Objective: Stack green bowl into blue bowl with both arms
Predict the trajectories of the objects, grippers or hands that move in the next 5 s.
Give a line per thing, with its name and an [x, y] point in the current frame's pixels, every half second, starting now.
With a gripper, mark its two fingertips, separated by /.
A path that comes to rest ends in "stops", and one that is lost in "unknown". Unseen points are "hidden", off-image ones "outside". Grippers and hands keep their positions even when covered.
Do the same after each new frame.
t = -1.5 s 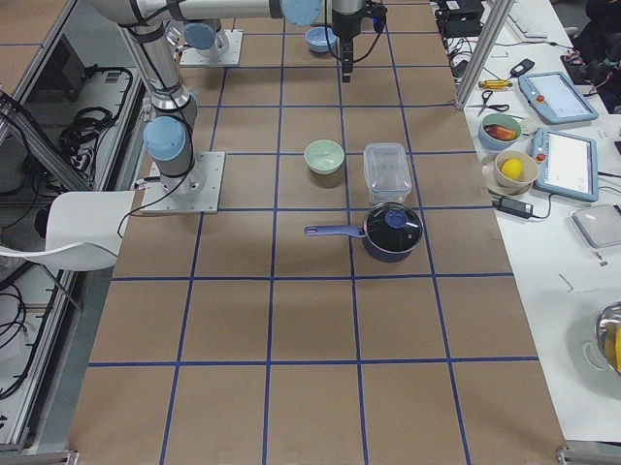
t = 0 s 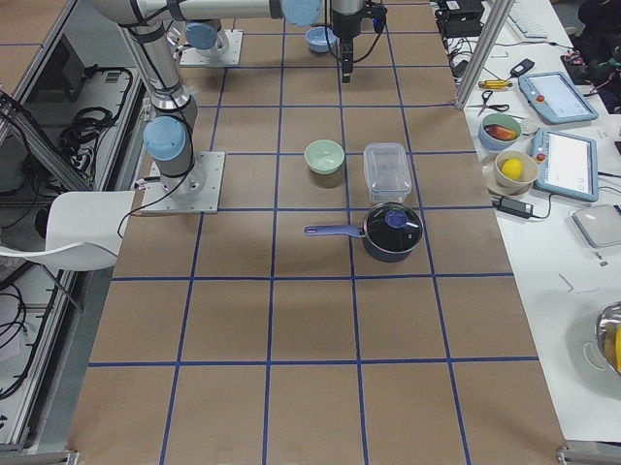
blue bowl: [321, 40] [321, 40] [321, 40] [328, 48] [337, 64] [341, 89] [346, 97] hidden hidden hidden hidden
robot's left gripper: [333, 18]/[333, 29] [319, 39]/[320, 50] [320, 47]/[320, 51] [330, 50]/[330, 51] [341, 72]/[341, 72] [347, 96]/[347, 97] [354, 96]/[355, 100] [357, 41]/[357, 54] outside outside outside
robot's right gripper: [345, 64]/[346, 82] [345, 64]/[346, 82] [345, 64]/[346, 82] [345, 63]/[346, 81] [347, 62]/[349, 80] [350, 61]/[352, 79] [350, 61]/[352, 80] [347, 91]/[351, 109] [336, 145]/[340, 165] [329, 156]/[332, 173] [327, 167]/[327, 168]

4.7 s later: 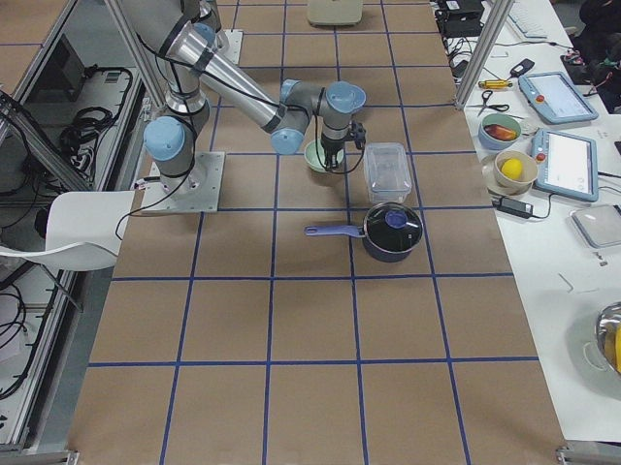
green bowl: [324, 156] [333, 147] [341, 138] [346, 121] [348, 101] [349, 88] [349, 93] stops
robot's right gripper: [328, 161]/[329, 171] [327, 167]/[327, 167] [341, 156]/[341, 157] [357, 128]/[357, 129] [351, 99]/[351, 100] [348, 98]/[348, 99] [348, 102]/[348, 104] [351, 96]/[351, 109] [364, 75]/[363, 93] [370, 66]/[373, 86] [359, 71]/[362, 92]

